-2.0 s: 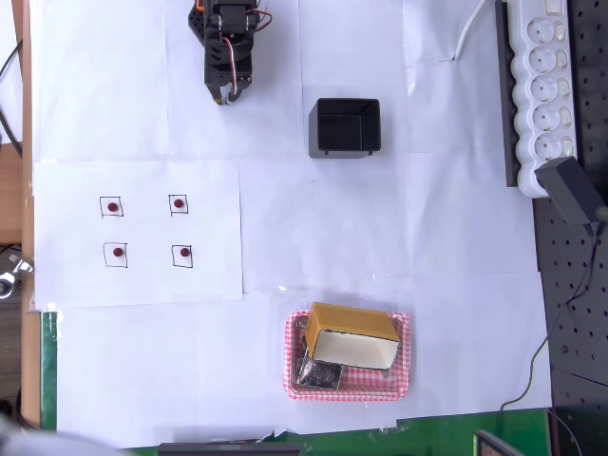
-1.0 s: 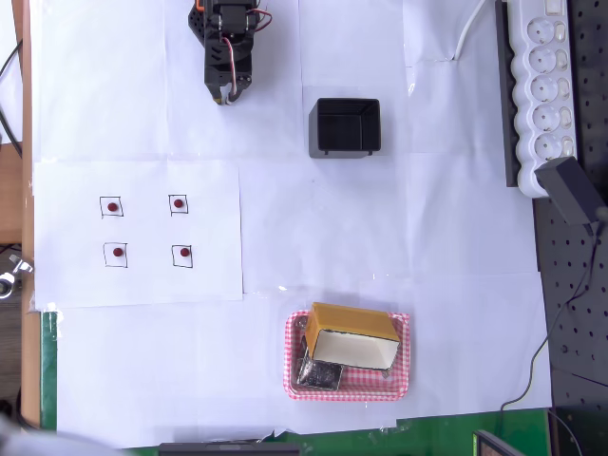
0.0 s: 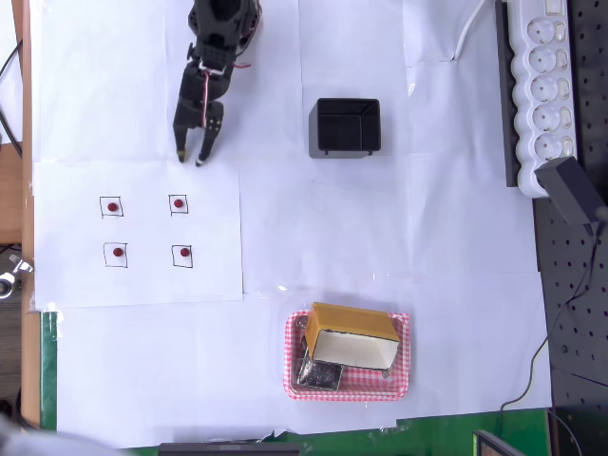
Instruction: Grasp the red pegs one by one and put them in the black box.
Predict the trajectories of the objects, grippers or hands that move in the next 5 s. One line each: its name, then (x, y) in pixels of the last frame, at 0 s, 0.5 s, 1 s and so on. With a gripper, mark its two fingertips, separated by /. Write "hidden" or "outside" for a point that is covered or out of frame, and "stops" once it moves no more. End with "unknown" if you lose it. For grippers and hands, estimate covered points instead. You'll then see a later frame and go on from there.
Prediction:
red peg: (179, 203) (179, 203) (178, 203) (226, 179) (317, 138) (351, 137) (354, 144) (347, 146) stops
black robot gripper: (181, 162)/(199, 165) (174, 192)/(195, 197) (171, 204)/(188, 208) (220, 180)/(232, 181) (312, 139)/(323, 139) (326, 137)/(348, 134) (275, 162)/(311, 158) (203, 205)/(229, 207) (173, 231)/(194, 235) (171, 245)/(192, 249) (175, 251)/(191, 254)

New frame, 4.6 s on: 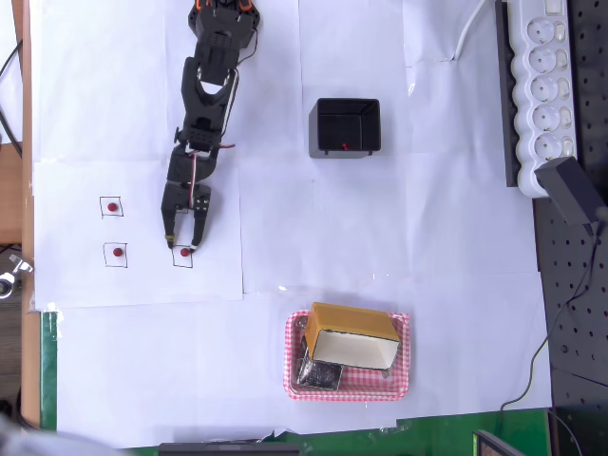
red peg: (185, 252) (185, 252) (186, 252) (226, 224) (303, 167) (352, 130) (346, 134) (340, 139) stops
black robot gripper: (171, 248)/(191, 252) (176, 252)/(192, 255) (180, 254)/(193, 256) (220, 227)/(232, 227) (297, 170)/(309, 168) (345, 132)/(358, 128) (252, 136)/(273, 137) (158, 139)/(188, 146) (116, 177)/(142, 191) (103, 197)/(127, 212) (103, 203)/(124, 216)

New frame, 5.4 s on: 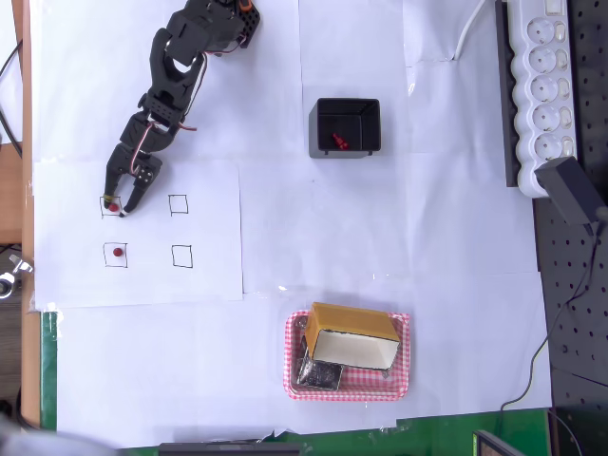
red peg: (113, 207) (111, 205) (150, 202) hidden (339, 145) (337, 144) stops
black robot gripper: (106, 206)/(122, 216) (105, 204)/(117, 210) (144, 201)/(156, 205) (287, 157)/(300, 156) (332, 145)/(346, 144) (332, 143)/(350, 143) (293, 152)/(328, 153) (130, 182)/(160, 189) (102, 228)/(129, 240) (102, 243)/(129, 256) (103, 248)/(130, 261)

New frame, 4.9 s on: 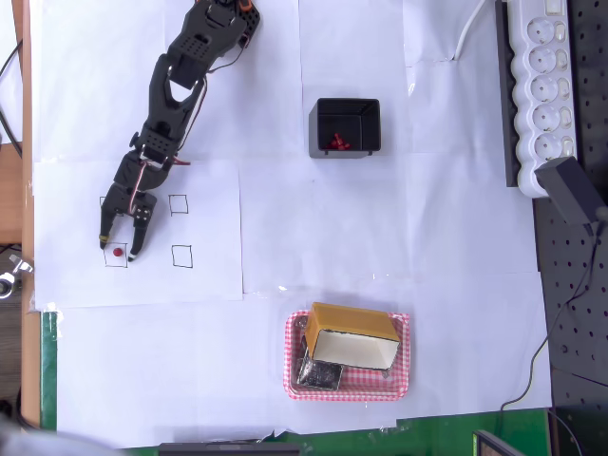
red peg: (118, 252) (118, 252) (118, 252) (118, 248) (119, 237) (121, 232) (123, 230) (125, 228) (133, 230) (137, 224) hidden
black robot gripper: (103, 248)/(130, 260) (103, 249)/(128, 262) (104, 251)/(126, 263) (105, 250)/(122, 260) (107, 249)/(118, 253) (111, 245)/(121, 248) (114, 238)/(129, 244) (118, 231)/(137, 240) (126, 231)/(139, 236) (155, 214)/(167, 216) (260, 166)/(273, 166)

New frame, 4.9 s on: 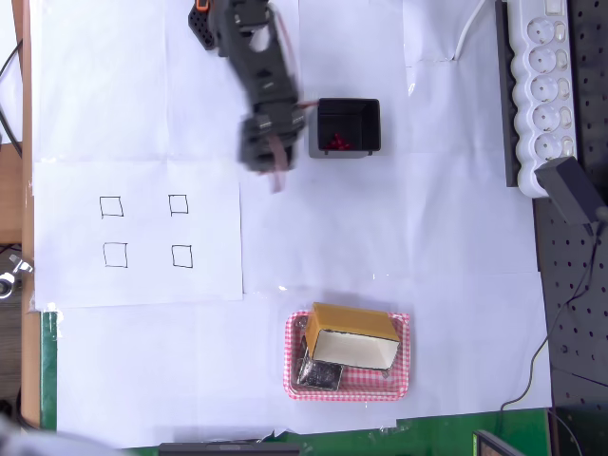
black robot gripper: (255, 169)/(267, 170) (284, 152)/(298, 152) (313, 135)/(329, 134) (288, 130)/(302, 129) (226, 134)/(236, 132) (220, 116)/(229, 115) (220, 105)/(229, 104) stops

